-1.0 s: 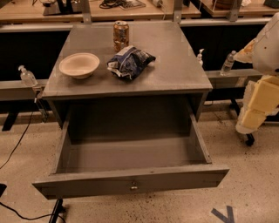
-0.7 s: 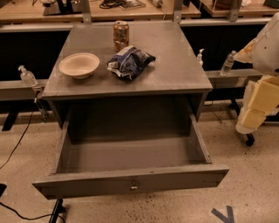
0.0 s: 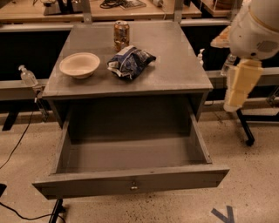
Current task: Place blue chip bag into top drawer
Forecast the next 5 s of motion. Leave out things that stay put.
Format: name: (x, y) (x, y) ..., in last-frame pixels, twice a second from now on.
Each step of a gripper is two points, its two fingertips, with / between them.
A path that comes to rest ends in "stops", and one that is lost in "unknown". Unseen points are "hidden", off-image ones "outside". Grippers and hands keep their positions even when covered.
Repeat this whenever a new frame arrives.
blue chip bag: (130, 63) (130, 63) (130, 63) (130, 63) (130, 63) (130, 63) (130, 63) (129, 62) (129, 62) (140, 57) (156, 54)
robot gripper: (211, 44)/(229, 110) (182, 34)/(210, 89) (155, 32)/(188, 80) (150, 33)/(185, 78) (137, 35)/(177, 77) (111, 43)/(157, 78) (99, 47)/(143, 78) (106, 52)/(139, 75) (113, 58)/(134, 72) (125, 50)/(142, 62) (142, 44)/(160, 57)

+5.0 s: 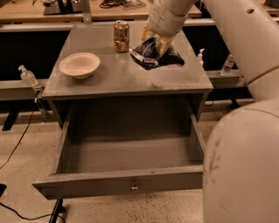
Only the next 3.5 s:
blue chip bag: (156, 54) (171, 71) (176, 98) (165, 111) (160, 110) (156, 115) (147, 134) (142, 146)
robot gripper: (142, 44)/(160, 57) (156, 58)/(172, 75) (161, 83)/(174, 104) (154, 91)/(163, 114) (151, 91)/(157, 113) (150, 91)/(156, 115) (151, 93)/(162, 128) (151, 94)/(166, 137)

